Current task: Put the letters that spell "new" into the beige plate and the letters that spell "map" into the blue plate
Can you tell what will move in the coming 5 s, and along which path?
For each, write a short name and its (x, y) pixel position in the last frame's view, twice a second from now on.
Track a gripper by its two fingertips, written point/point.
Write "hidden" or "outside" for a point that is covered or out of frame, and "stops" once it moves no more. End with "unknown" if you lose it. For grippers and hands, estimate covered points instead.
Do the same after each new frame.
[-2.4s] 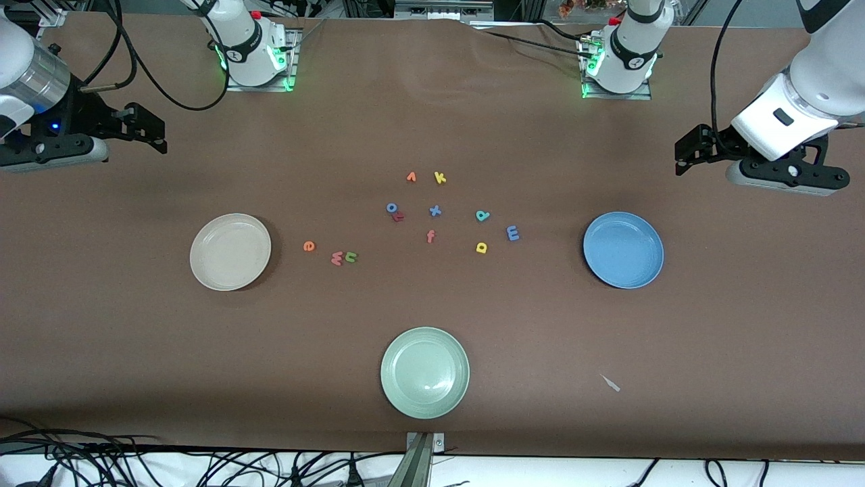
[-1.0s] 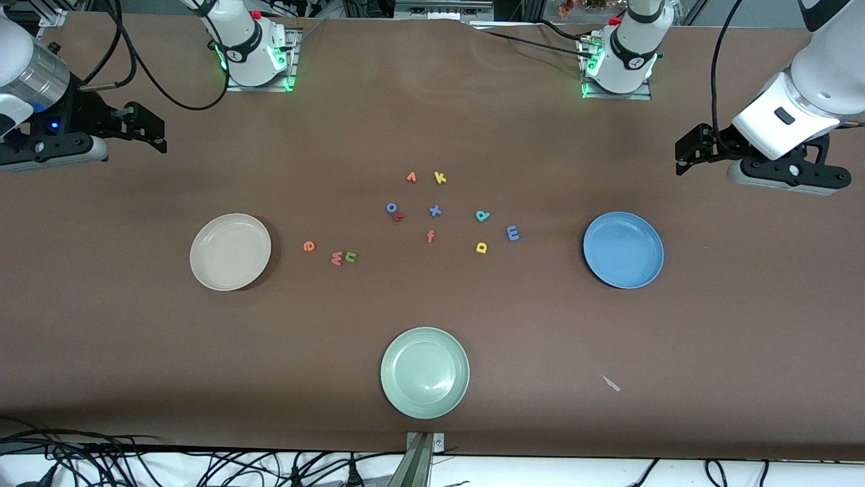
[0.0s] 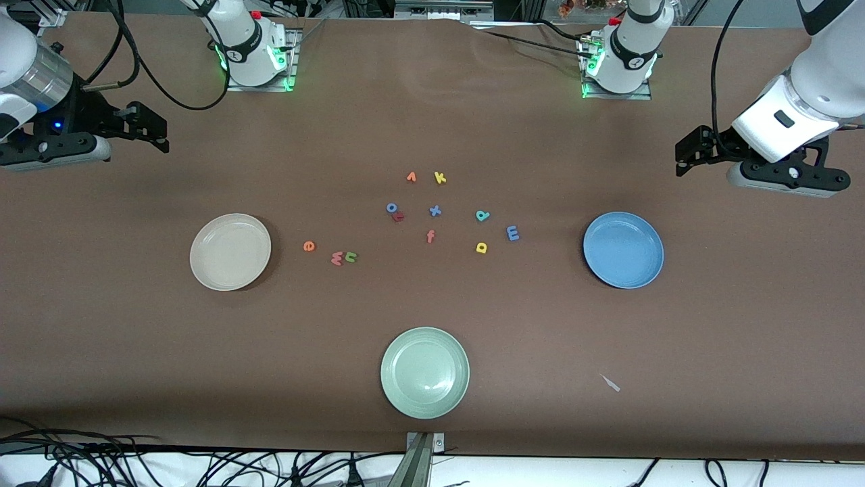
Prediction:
robot's left gripper: (679, 171)/(734, 178) (679, 171)/(734, 178) (679, 169)/(733, 177) (677, 169)/(731, 177) (619, 186)/(667, 198) (530, 233)/(569, 246) (477, 244)/(513, 253) (460, 246)/(494, 254) (464, 244)/(491, 250) (476, 245)/(486, 248) (514, 242)/(525, 245)
robot's right gripper: (112, 157)/(165, 149) (121, 163)/(174, 154) (154, 188)/(204, 179) (159, 189)/(209, 179) (203, 212)/(250, 205) (265, 244)/(307, 239) (280, 262)/(319, 259) (287, 271)/(324, 268) (286, 263)/(322, 261) (286, 254)/(321, 252) (291, 252)/(318, 250)

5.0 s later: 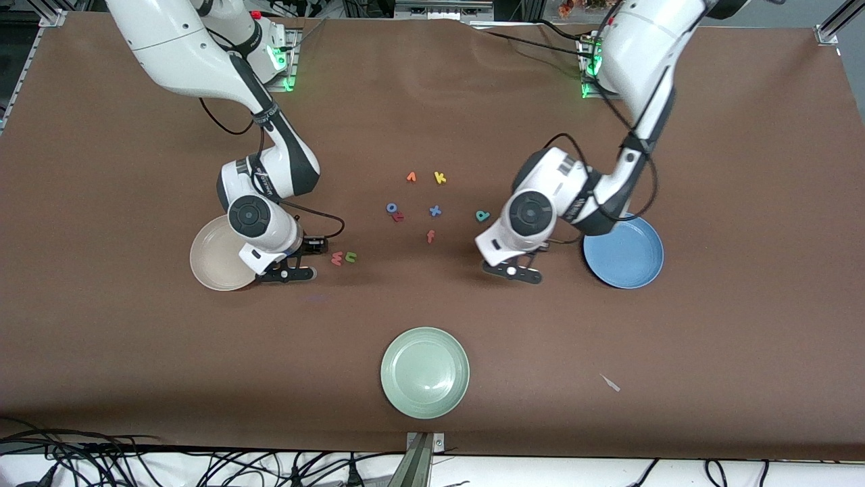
orange letter e: hidden hidden (308, 246) (308, 246) (290, 250) (251, 246) hidden hidden hidden (255, 241) (255, 241)
blue letter m: hidden (512, 233) (512, 233) (512, 233) hidden hidden hidden hidden hidden (600, 241) hidden
robot's left gripper: (507, 243)/(518, 245) (584, 240)/(596, 242) (606, 243)/(617, 245) (588, 243)/(620, 248) (531, 229)/(569, 234) (502, 234)/(536, 231) (499, 233)/(520, 231) (509, 233)/(519, 232) (529, 235)/(539, 234) (589, 240)/(600, 241) (603, 240)/(619, 242)
robot's right gripper: (291, 252)/(319, 250) (295, 247)/(315, 246) (298, 247)/(318, 246) (304, 246)/(314, 246) (294, 250)/(304, 248) (245, 244)/(256, 242) (244, 237)/(266, 233) (271, 238)/(296, 235) (315, 252)/(339, 250) (319, 260)/(343, 258) (320, 262)/(343, 260)

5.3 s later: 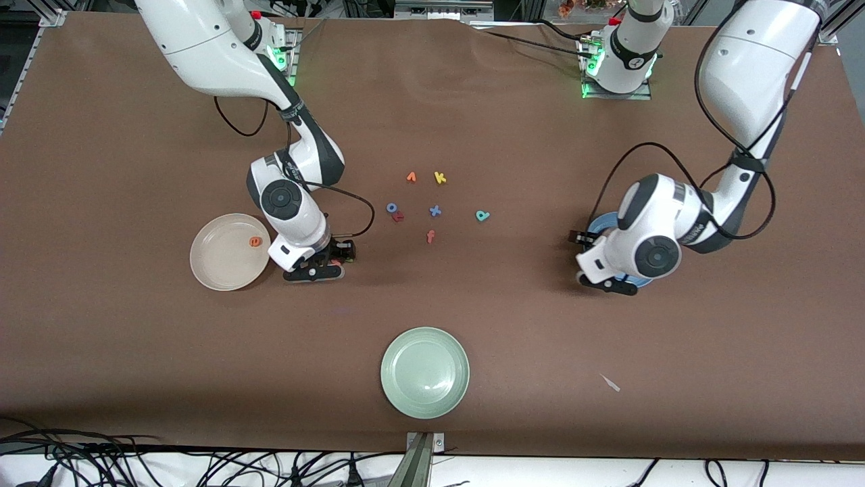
pink letter w: (337, 258) (337, 258) (337, 258) hidden hidden hidden (249, 252) stops
teal letter p: (482, 215) (482, 215) hidden hidden hidden hidden hidden hidden (624, 258) stops
robot's left gripper: (580, 237)/(611, 243) (511, 212)/(546, 224) (480, 207)/(501, 217) (474, 207)/(493, 217) (480, 212)/(489, 218) (518, 221)/(527, 227) (603, 236)/(611, 243) (612, 231)/(637, 252) (630, 206)/(673, 231) (683, 188)/(736, 200) (690, 178)/(745, 186)
robot's right gripper: (320, 262)/(343, 260) (321, 263)/(343, 261) (325, 264)/(335, 263) (268, 268)/(279, 266) (239, 252)/(253, 249) (282, 248)/(306, 245) (331, 250)/(355, 249) (338, 253)/(362, 253) (342, 254)/(367, 253) (345, 254)/(367, 254) (350, 255)/(362, 255)

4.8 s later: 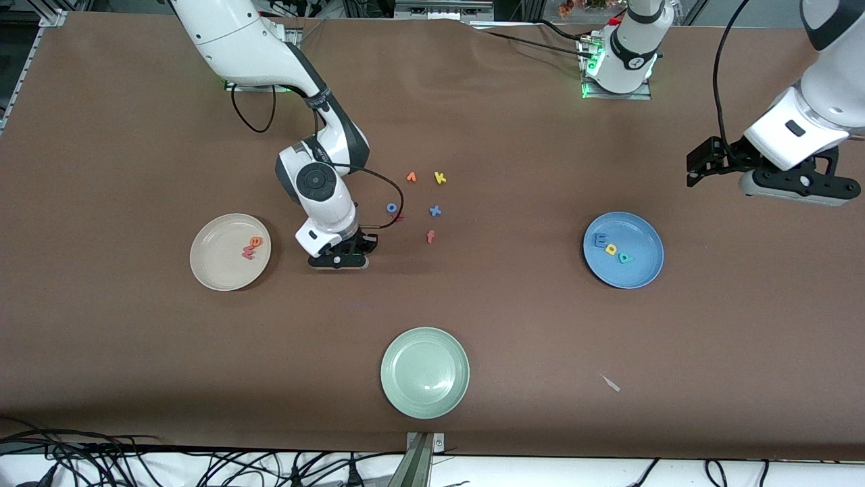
robot's right gripper: (350, 255)/(362, 255) (341, 258)/(353, 257) (258, 257)/(271, 254) (206, 238)/(224, 233) (201, 241)/(236, 233) (194, 246)/(240, 235) (179, 234)/(228, 222) (157, 205)/(207, 193) (132, 179)/(183, 169) (116, 180)/(167, 171) (109, 181)/(162, 173)

